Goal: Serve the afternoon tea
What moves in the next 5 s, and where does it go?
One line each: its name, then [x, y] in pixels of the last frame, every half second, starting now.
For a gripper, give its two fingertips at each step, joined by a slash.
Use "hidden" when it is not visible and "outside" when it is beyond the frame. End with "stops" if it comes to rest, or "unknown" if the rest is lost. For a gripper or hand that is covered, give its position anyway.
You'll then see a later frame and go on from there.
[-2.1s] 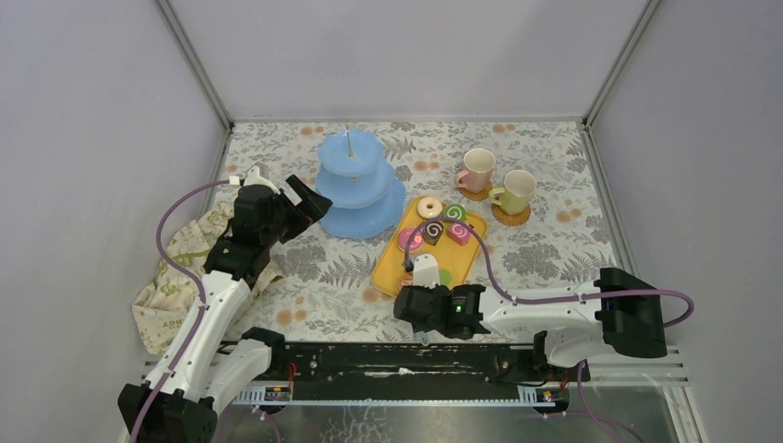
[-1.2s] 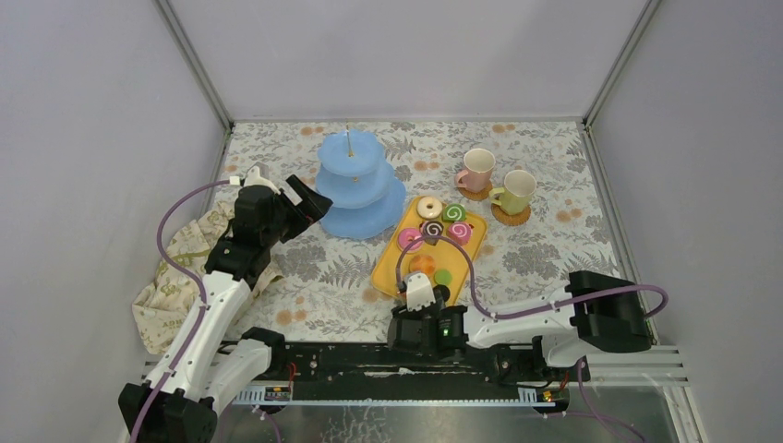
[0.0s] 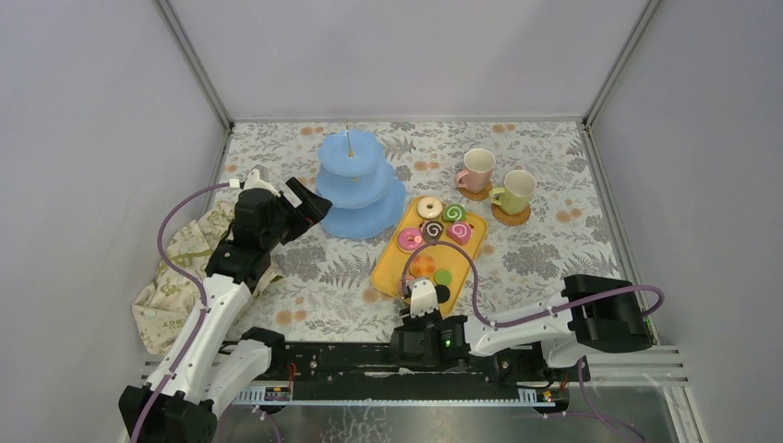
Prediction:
robot's right gripper: [412, 330]/[425, 325] [406, 331]/[426, 324] [408, 327]/[422, 323] [419, 327]/[429, 325] [419, 328]/[428, 325] [416, 323]/[426, 319] [416, 320]/[426, 317] [412, 316]/[423, 312] [408, 307]/[420, 304] [404, 299]/[416, 295] [400, 296]/[413, 293]

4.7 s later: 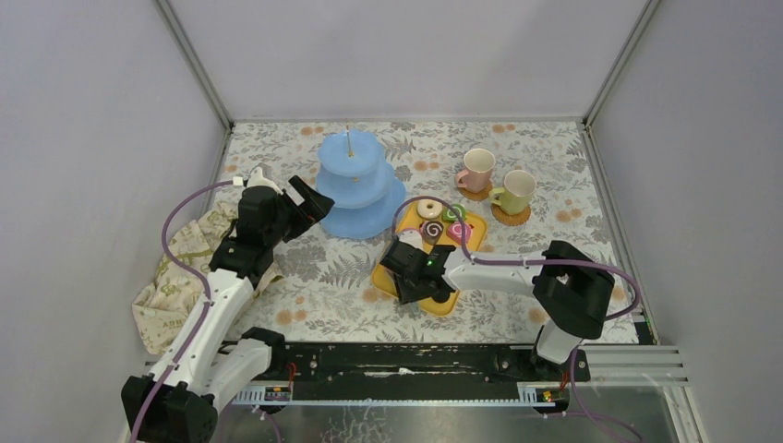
round salmon-pink cookie: hidden [391, 269] [392, 267] [395, 264] [385, 254] [360, 237] [343, 231] hidden hidden hidden hidden
robot's left gripper: [308, 219]/[333, 201] [309, 219]/[333, 201] [309, 219]/[333, 201] [308, 219]/[333, 201] [307, 218]/[332, 199] [305, 214]/[330, 196] [302, 213]/[327, 196] [291, 210]/[317, 191] [290, 212]/[316, 194] stops
robot's right gripper: [402, 298]/[415, 295] [398, 296]/[411, 292] [399, 294]/[407, 292] [405, 290]/[413, 288] [396, 281]/[404, 280] [368, 269]/[376, 266] [347, 257]/[355, 255] [339, 249]/[346, 247] [337, 247]/[344, 246] [336, 244]/[343, 243] [331, 238]/[339, 237]

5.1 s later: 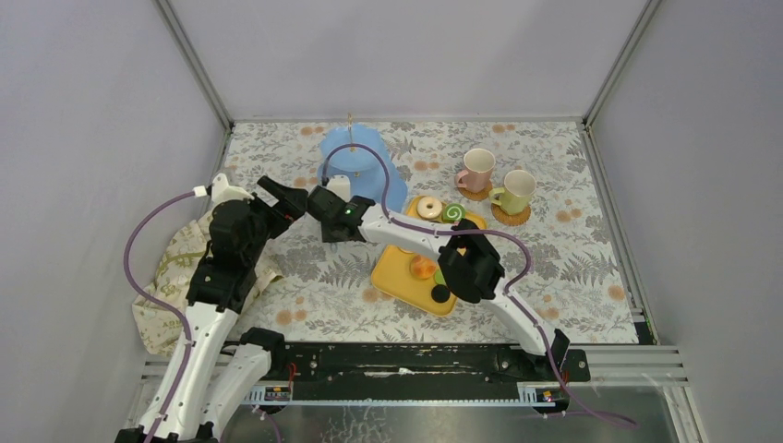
robot's right gripper: [328, 235]/[336, 235] [329, 234]/[337, 233] [327, 234]/[339, 233] [329, 237]/[340, 236] [334, 242]/[343, 241] [332, 245]/[339, 243] [368, 273]/[376, 271] [394, 289]/[404, 286] [393, 289]/[406, 287] stops

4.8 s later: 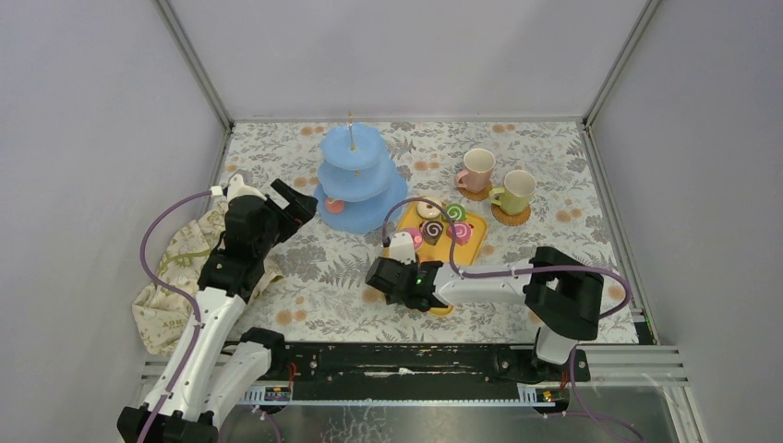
robot's right gripper: [391, 290]/[408, 285] [390, 279]/[410, 274] [388, 285]/[421, 275] [387, 294]/[412, 286] [386, 298]/[410, 290] [392, 297]/[415, 291] [390, 293]/[412, 288] [389, 289]/[409, 284] stops

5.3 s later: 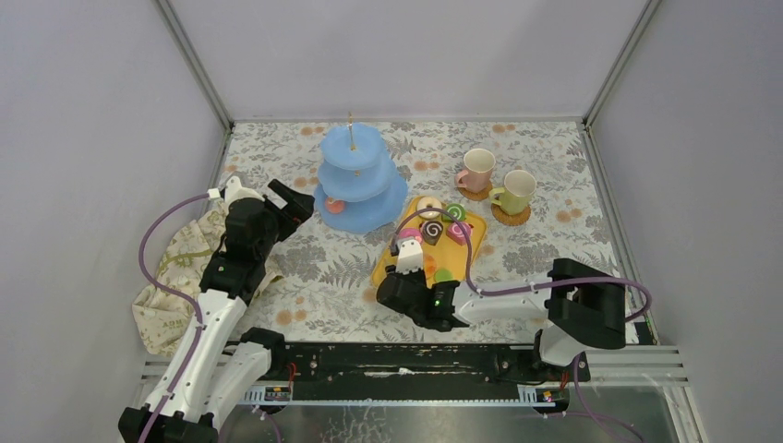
robot's right gripper: [394, 284]/[406, 281] [399, 294]/[411, 290] [427, 301]/[441, 298] [437, 306]/[451, 303] [431, 303]/[445, 300] [429, 299]/[443, 297] [428, 297]/[442, 295] [425, 291]/[440, 288] [424, 290]/[442, 287] [424, 299]/[443, 294] [428, 299]/[440, 296]

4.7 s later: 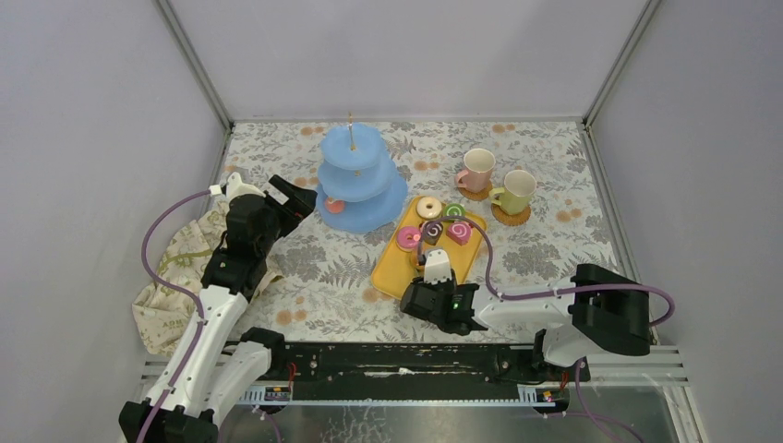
robot's right gripper: [426, 301]/[443, 297] [427, 296]/[438, 294] [423, 293]/[436, 290] [423, 291]/[436, 288] [424, 292]/[436, 289] [424, 291]/[434, 288] [423, 285]/[434, 282] stops

